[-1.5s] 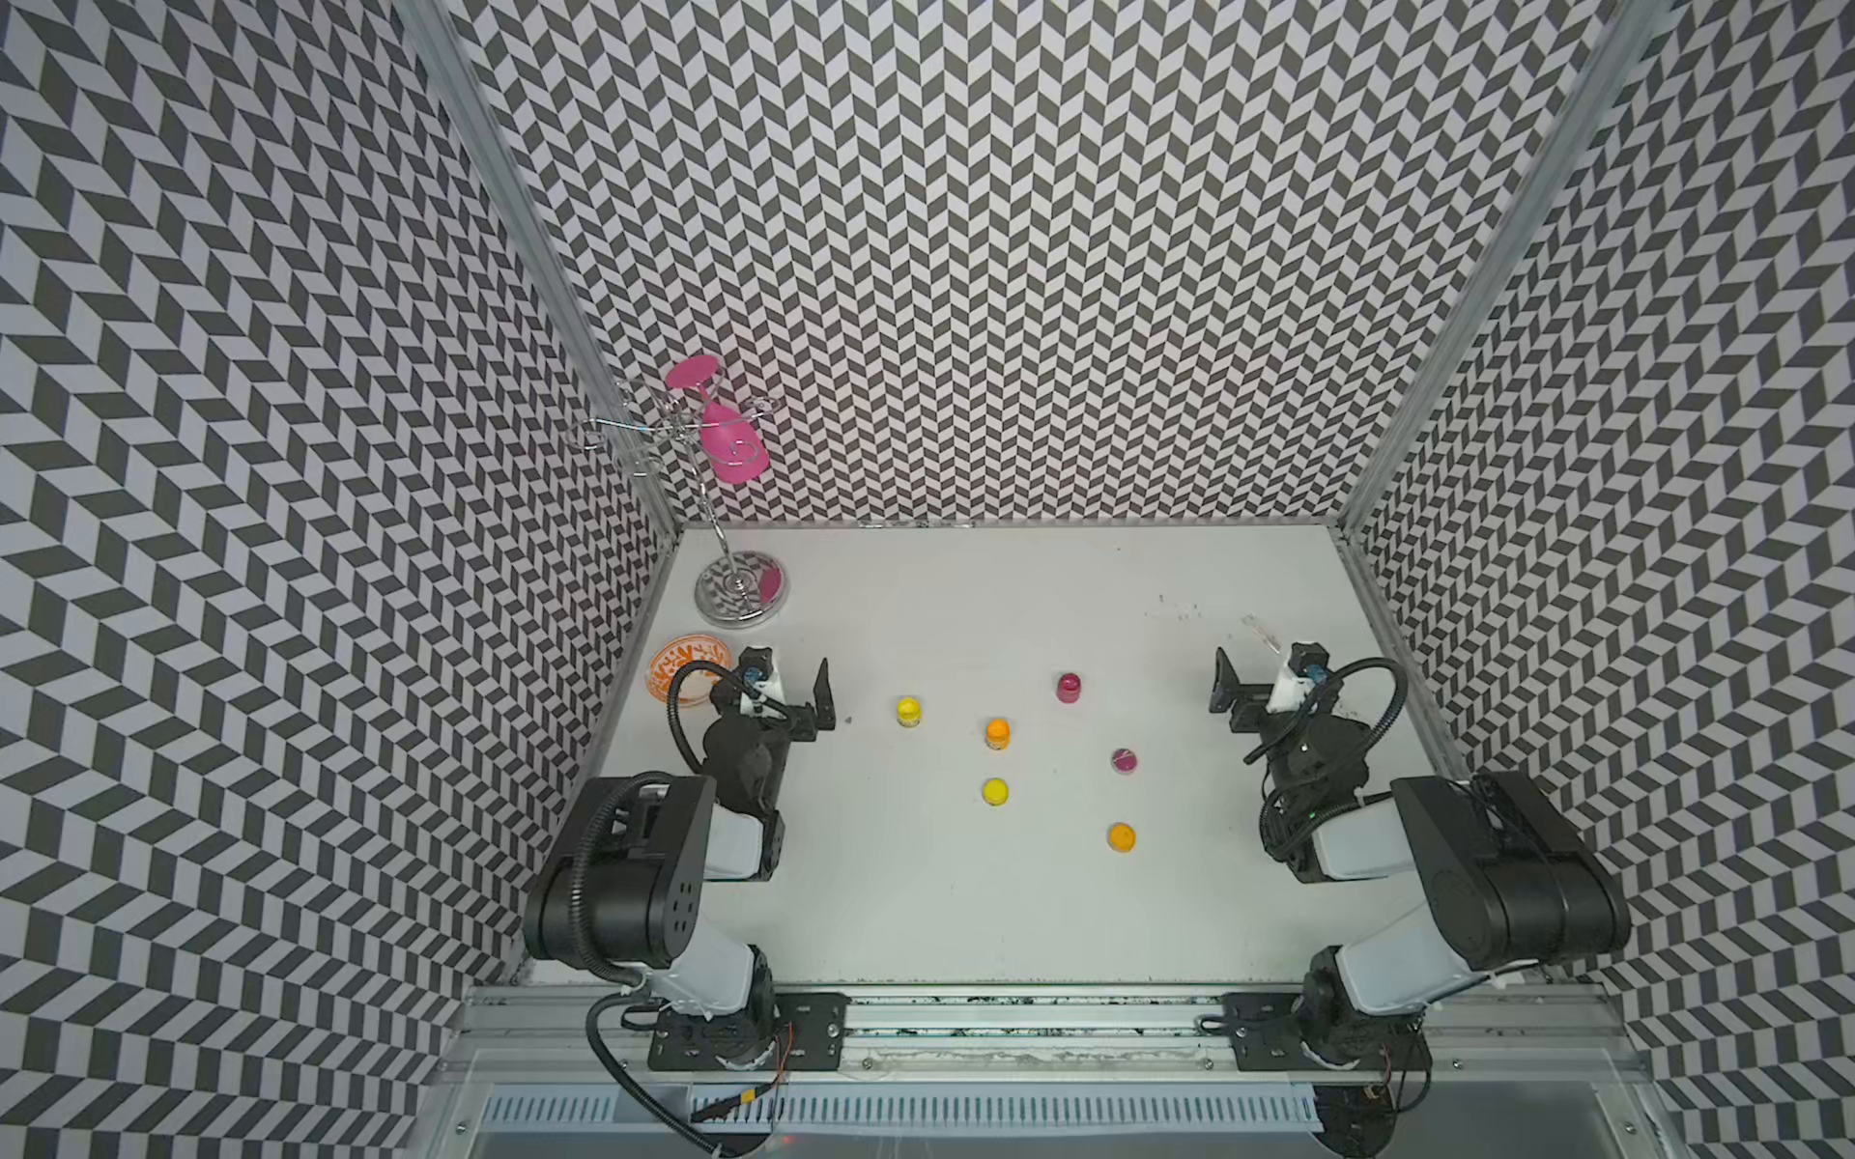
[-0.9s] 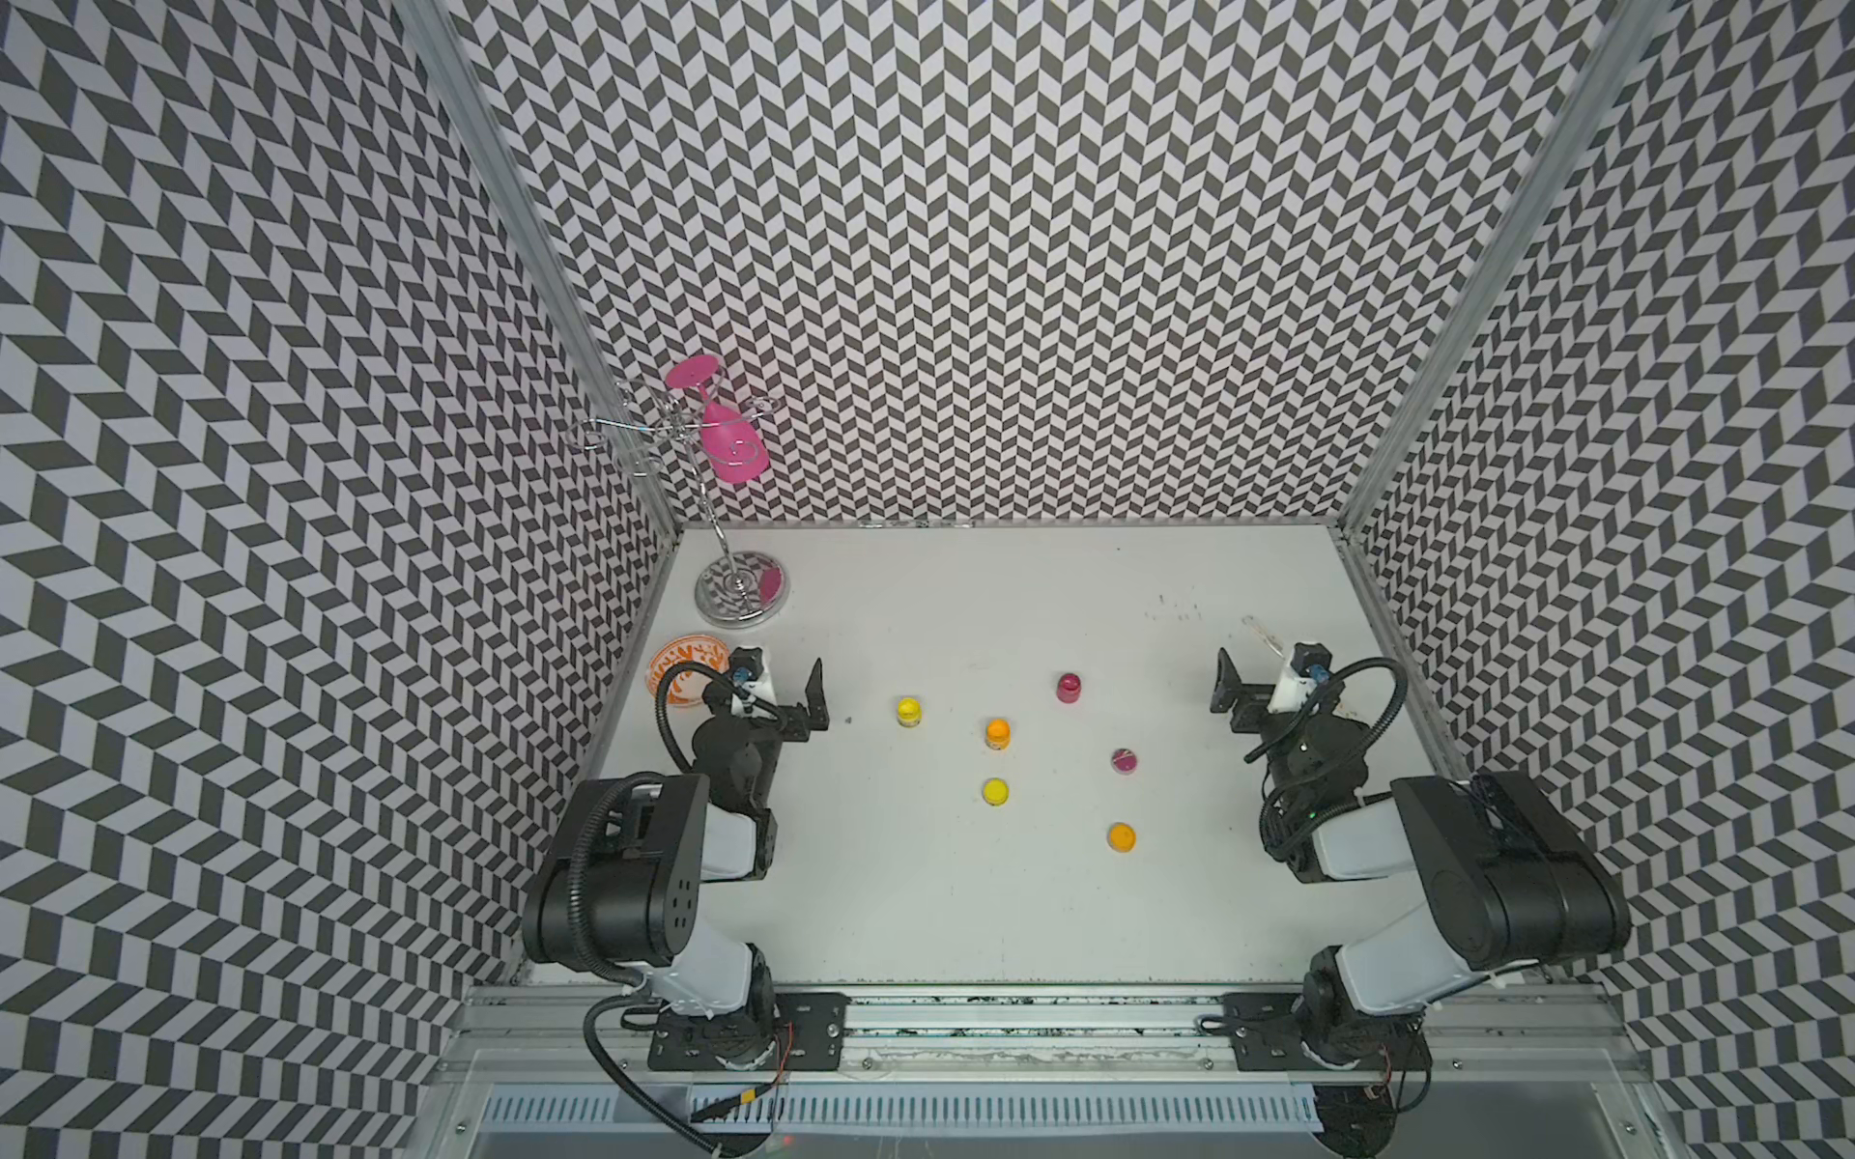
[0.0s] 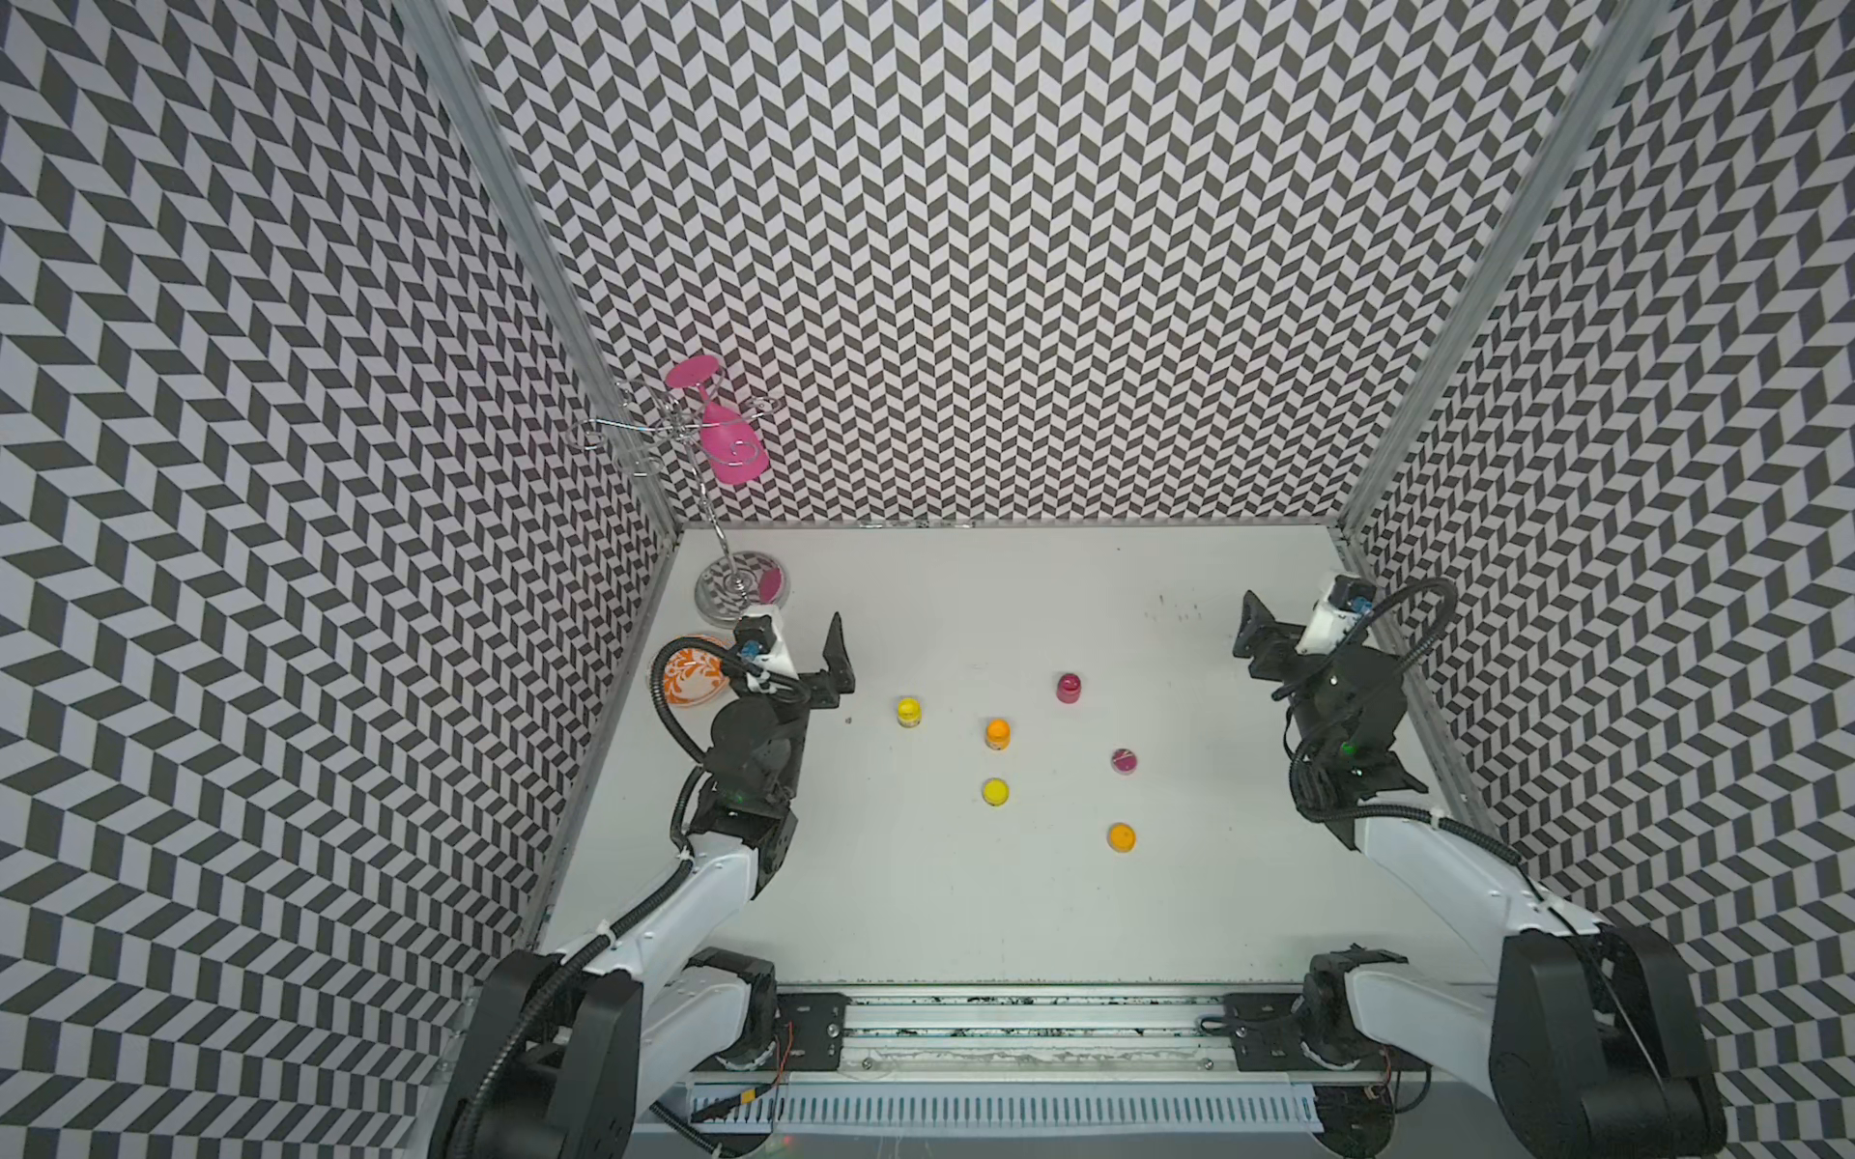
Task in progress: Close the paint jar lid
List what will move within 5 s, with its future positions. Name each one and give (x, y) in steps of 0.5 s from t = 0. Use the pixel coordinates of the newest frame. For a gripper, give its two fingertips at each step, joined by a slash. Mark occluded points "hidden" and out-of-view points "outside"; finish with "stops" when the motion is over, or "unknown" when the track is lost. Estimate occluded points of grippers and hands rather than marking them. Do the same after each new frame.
magenta paint jar: (1067, 687) hidden hidden hidden hidden hidden hidden hidden (1029, 681) (1003, 707) (978, 735)
robot's left gripper: (769, 618)/(839, 616) (895, 693)/(957, 728) (914, 687)/(970, 721) (945, 689)/(998, 729) (937, 686)/(991, 723) (938, 686)/(991, 723) (941, 688)/(994, 726) (948, 685)/(1000, 722) (972, 747)/(1003, 790) (955, 734)/(988, 770) (950, 732)/(978, 759)
robot's right gripper: (1247, 595)/(1311, 603) (1099, 657)/(1152, 642) (1062, 672)/(1111, 653) (1055, 676)/(1097, 659) (1056, 680)/(1089, 668) (1055, 680)/(1083, 670) (1058, 685)/(1078, 677) (1060, 684)/(1077, 677) (1043, 665)/(1060, 656) (991, 711)/(1004, 695) (969, 746)/(979, 728)

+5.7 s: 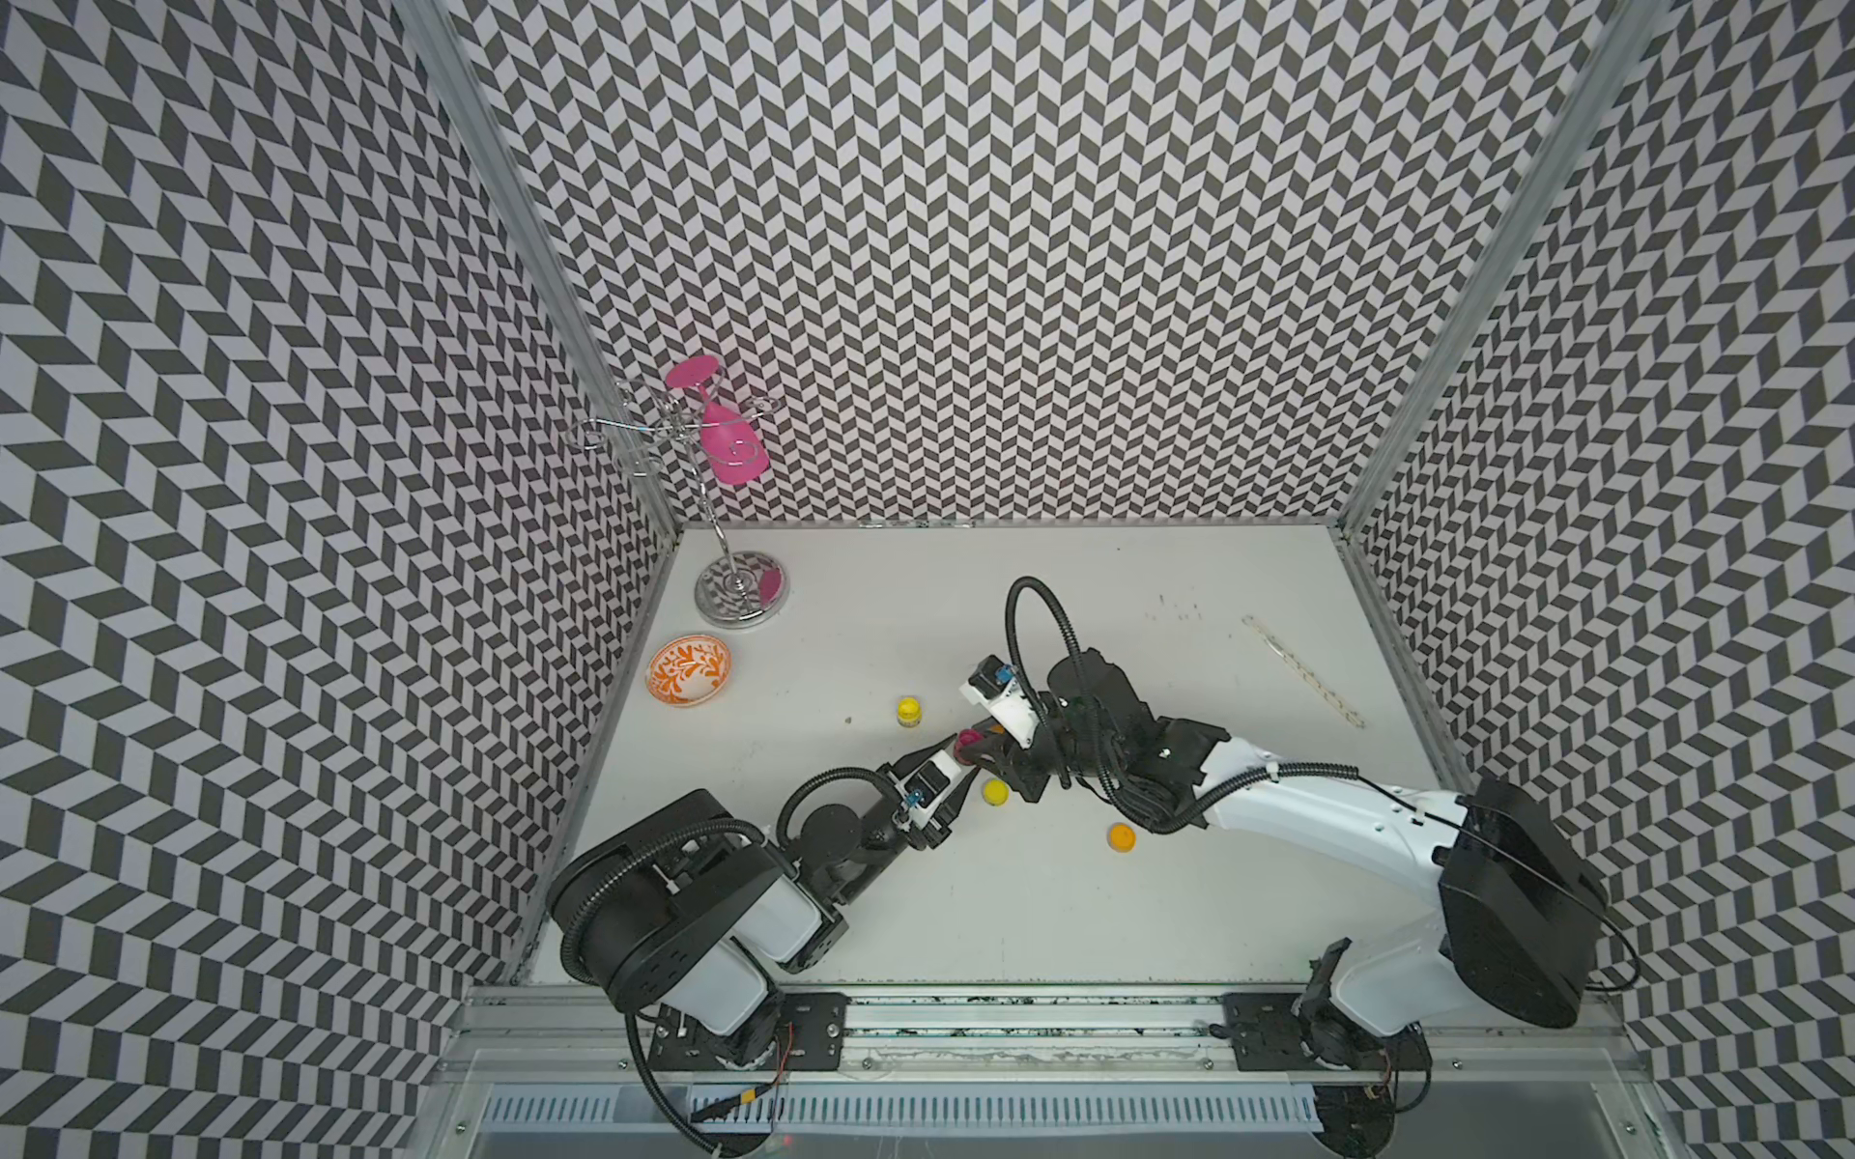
magenta paint jar: (968, 742) (965, 742) (962, 742) (959, 742) (956, 745) (974, 759) (981, 771) (988, 782) stops
robot's left gripper: (959, 737)/(983, 762) (956, 736)/(979, 759) (953, 734)/(976, 757) (952, 736)/(971, 755) (953, 734)/(972, 753) (970, 747)/(987, 770) (981, 767)/(996, 793) stops
robot's right gripper: (962, 751)/(972, 733) (959, 747)/(968, 731) (956, 747)/(964, 733) (950, 753)/(964, 728) (982, 724)/(1011, 686) (1072, 675)/(1109, 660) (1099, 710)/(1133, 696) (1111, 744)/(1143, 732) (1110, 756)/(1137, 745) stops

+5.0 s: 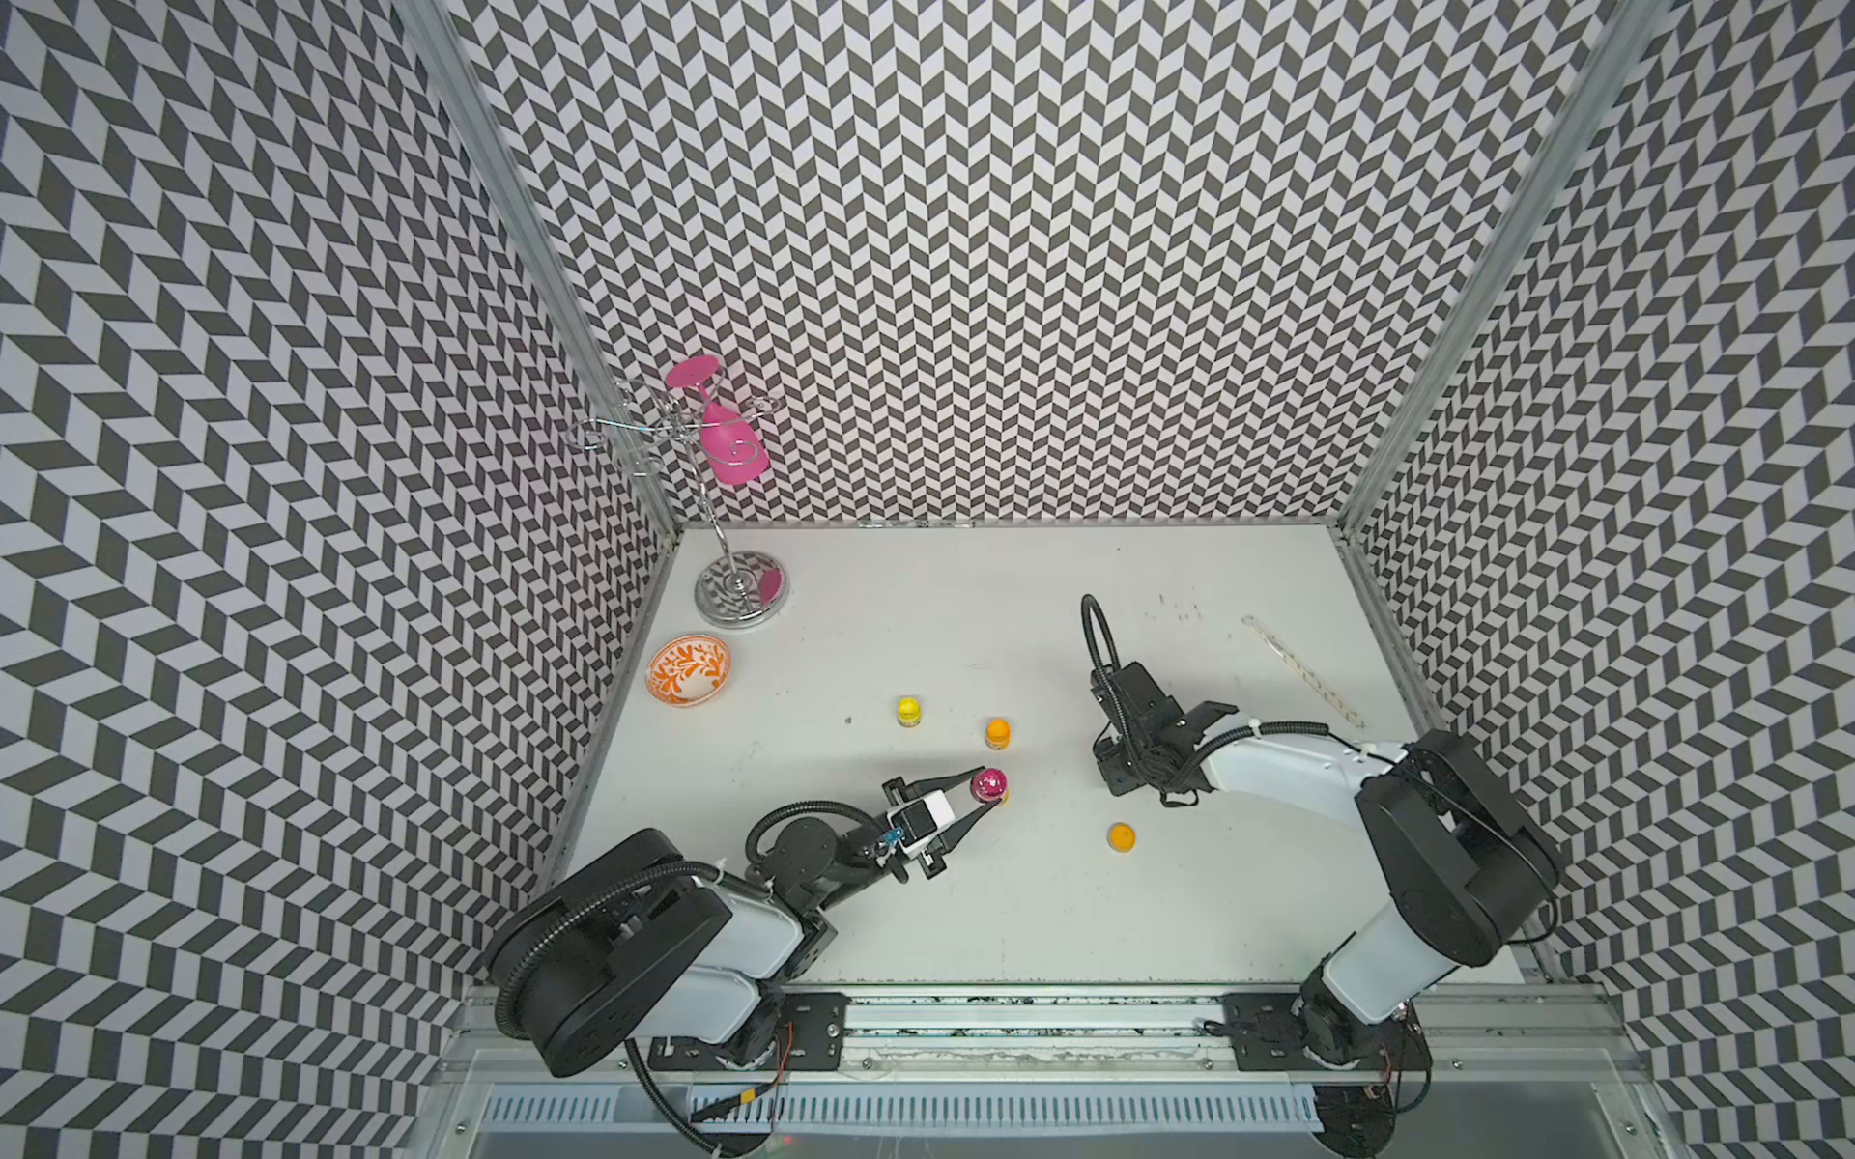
magenta paint jar: (988, 785) (988, 785) (988, 785) (989, 785) (991, 787) (991, 788) (992, 788) (993, 788) (984, 775) (957, 739) (953, 724)
robot's left gripper: (986, 771)/(999, 796) (986, 771)/(1000, 796) (986, 771)/(1000, 797) (988, 771)/(1001, 797) (989, 772)/(1003, 798) (990, 773)/(1004, 799) (991, 774)/(1004, 800) (993, 773)/(1006, 800) (991, 765)/(1005, 791) (952, 729)/(970, 748) (938, 712)/(958, 730)
robot's right gripper: (1112, 761)/(1132, 752) (1108, 758)/(1126, 750) (1107, 758)/(1134, 746) (1107, 755)/(1136, 743) (1108, 756)/(1133, 745) (1107, 757)/(1133, 746) (1105, 757)/(1129, 748) (1105, 758)/(1126, 749) (1098, 744)/(1117, 736) (1033, 686)/(1050, 674) (1019, 729)/(1034, 714)

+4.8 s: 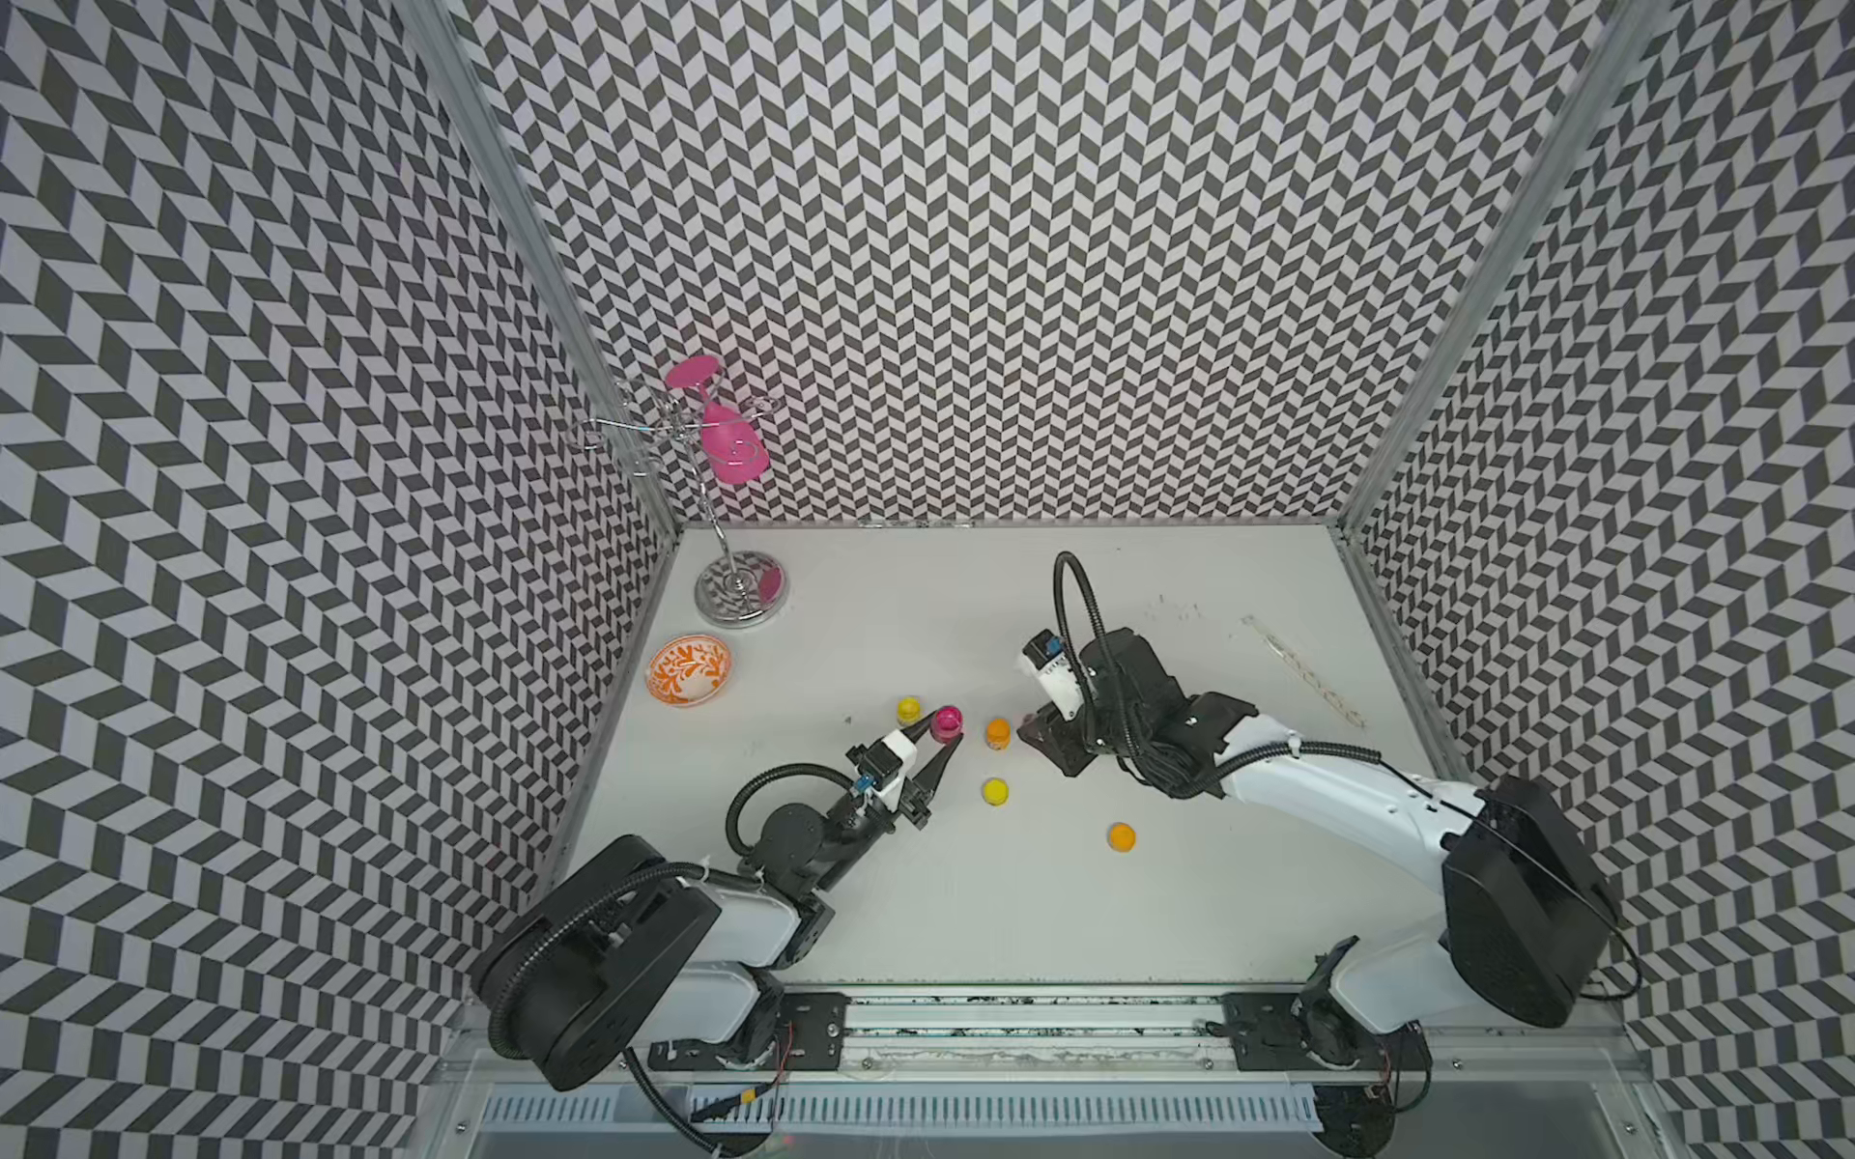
magenta paint jar: (945, 721) (968, 729) (978, 734) (986, 738) (989, 742) (991, 744) (985, 749) (975, 761) (963, 766) (941, 749) (921, 735)
magenta jar lid: (1029, 724) (1026, 717) (1017, 721) (1006, 728) (999, 734) (995, 738) (987, 743) (978, 755) (966, 760) (944, 743) (923, 730)
robot's left gripper: (940, 714)/(960, 732) (962, 717)/(980, 737) (977, 726)/(993, 747) (982, 730)/(998, 751) (990, 735)/(1004, 757) (987, 744)/(1001, 766) (981, 748)/(994, 770) (976, 760)/(989, 782) (964, 764)/(978, 786) (939, 739)/(958, 757) (907, 722)/(928, 735)
robot's right gripper: (1022, 729)/(1037, 716) (1015, 724)/(1029, 709) (1001, 742)/(1013, 723) (996, 746)/(1007, 726) (991, 747)/(1002, 727) (984, 756)/(994, 736) (977, 761)/(987, 740) (969, 774)/(977, 751) (959, 776)/(967, 753) (934, 751)/(946, 731) (903, 731)/(920, 718)

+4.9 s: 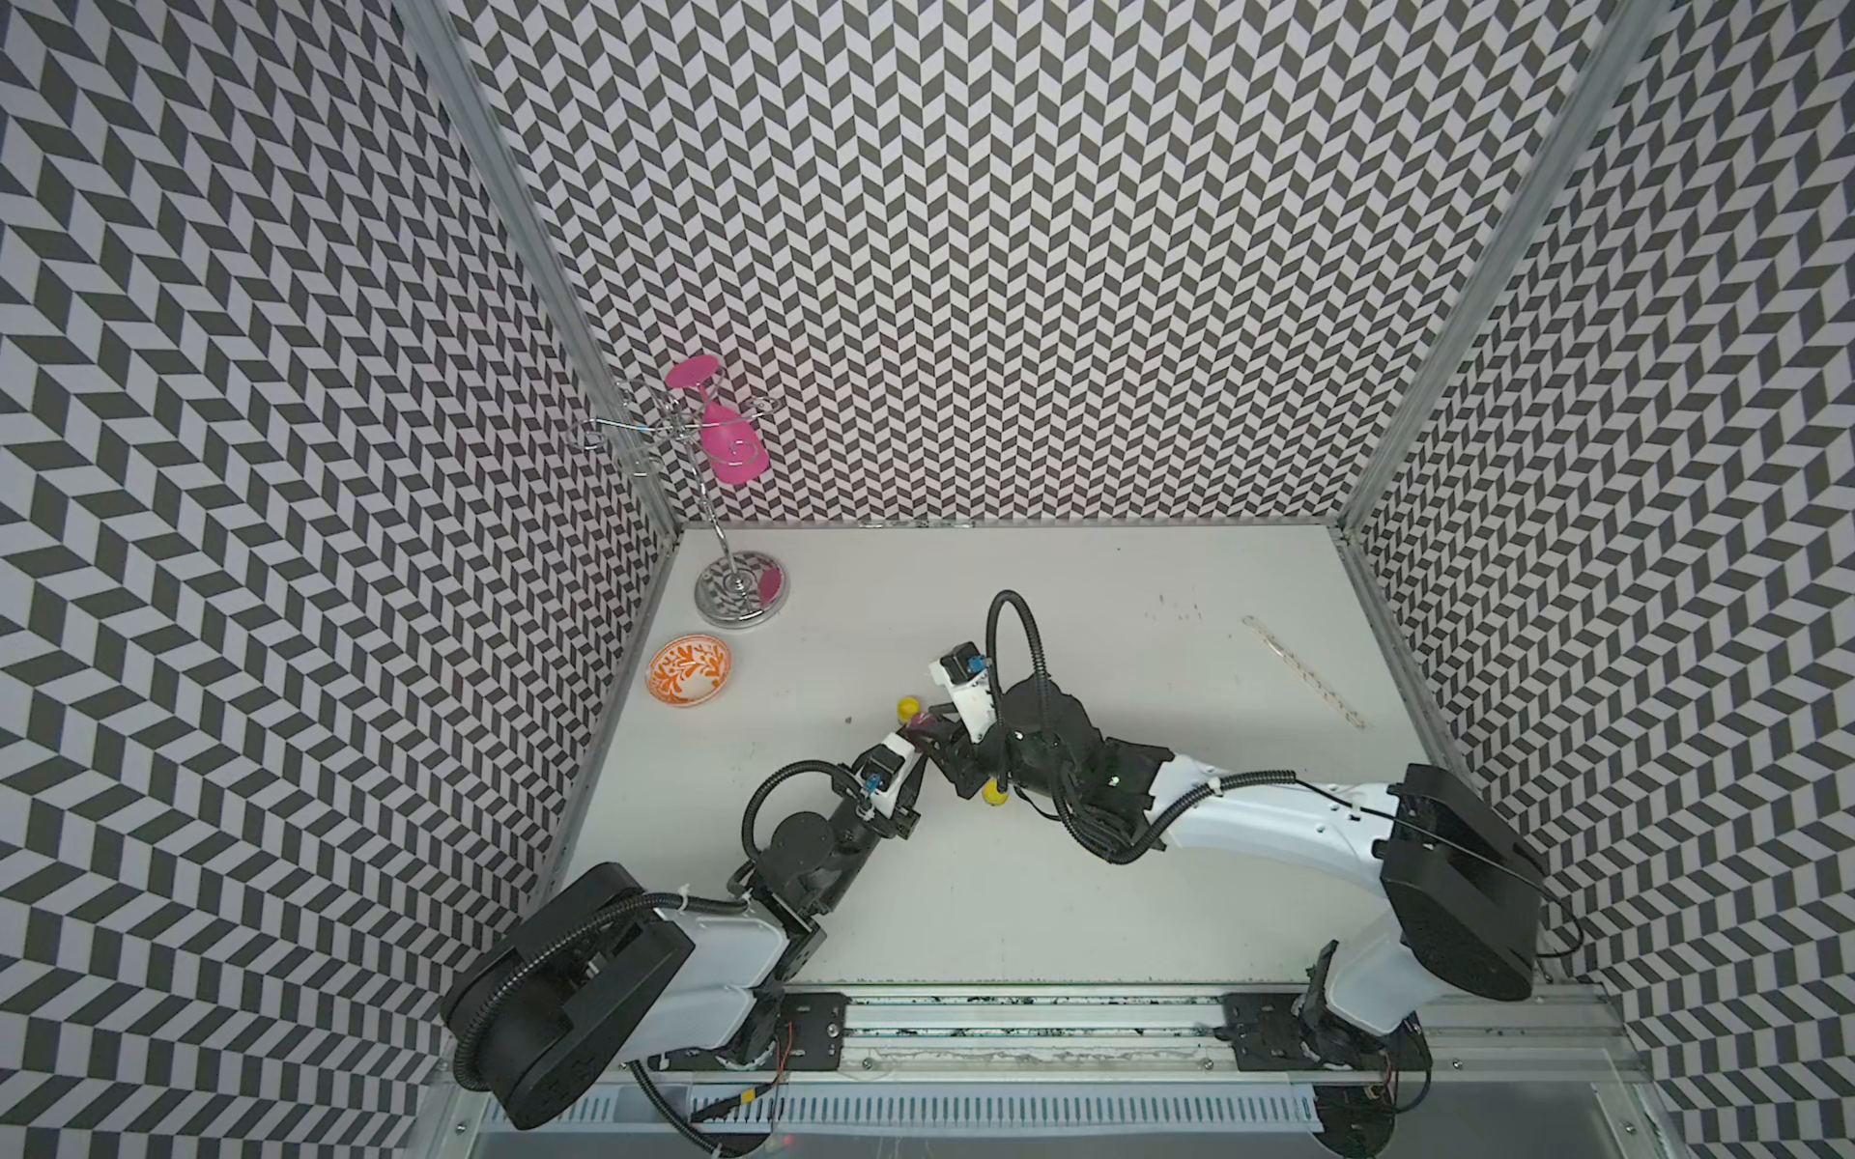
magenta paint jar: (922, 736) (917, 734) (922, 733) (930, 739) (926, 718) (962, 731) (1003, 776) (1014, 790) stops
magenta jar lid: (925, 730) (920, 728) (925, 730) (933, 736) (929, 715) (965, 728) (1006, 776) (1017, 790) stops
robot's left gripper: (914, 726)/(935, 740) (903, 721)/(925, 734) (913, 727)/(933, 741) (921, 729)/(942, 744) (918, 716)/(940, 730) (970, 724)/(986, 746) (1014, 770)/(1021, 798) stops
robot's right gripper: (911, 736)/(927, 721) (899, 729)/(917, 716) (904, 739)/(926, 723) (904, 756)/(938, 730) (943, 798)/(978, 767) (1023, 751)/(1058, 712) (1019, 785)/(1036, 738) (1007, 808)/(1018, 762) stops

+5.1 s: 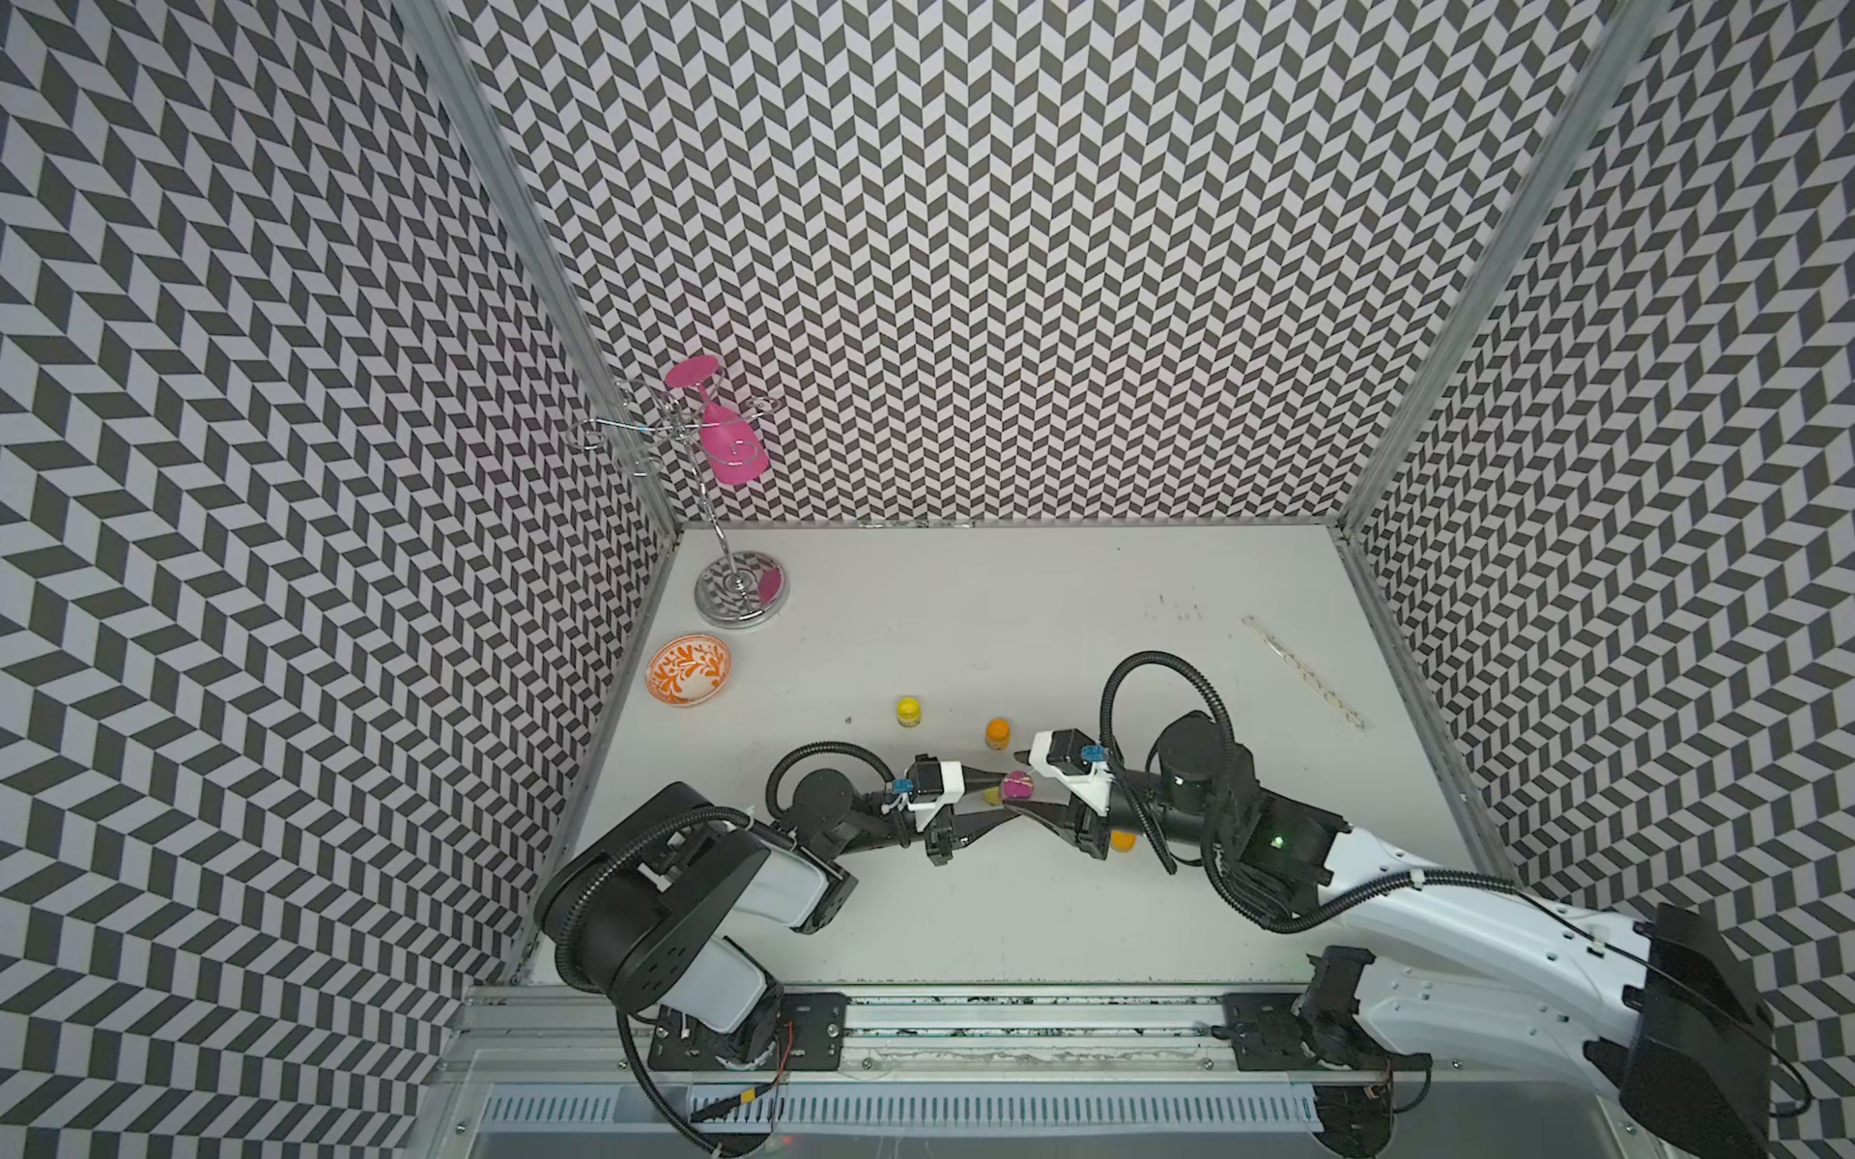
magenta paint jar: (1014, 788) (1014, 788) (1014, 785) (994, 760) (953, 740) (934, 724) (934, 702) (977, 730) (1006, 774) (1017, 789) (1017, 785)
magenta jar lid: (1017, 788) (1017, 785) (1017, 785) (997, 757) (956, 734) (937, 718) (935, 698) (980, 728) (1009, 773) (1020, 789) (1020, 785)
robot's left gripper: (1019, 780)/(1024, 808) (1020, 779)/(1025, 807) (1019, 778)/(1025, 806) (994, 746)/(1008, 770) (934, 727)/(954, 744) (924, 725)/(945, 740) (900, 688)/(923, 698) (1006, 742)/(1017, 766) (1023, 778)/(1028, 806) stops
robot's right gripper: (1004, 800)/(1015, 759) (1003, 797)/(1012, 762) (1004, 792)/(1011, 764) (984, 765)/(996, 739) (929, 737)/(950, 723) (922, 733)/(947, 723) (967, 792)/(1009, 769) (1045, 735)/(1082, 686) (1015, 806)/(1027, 757) (1010, 810)/(1019, 767) (1009, 798)/(1016, 769)

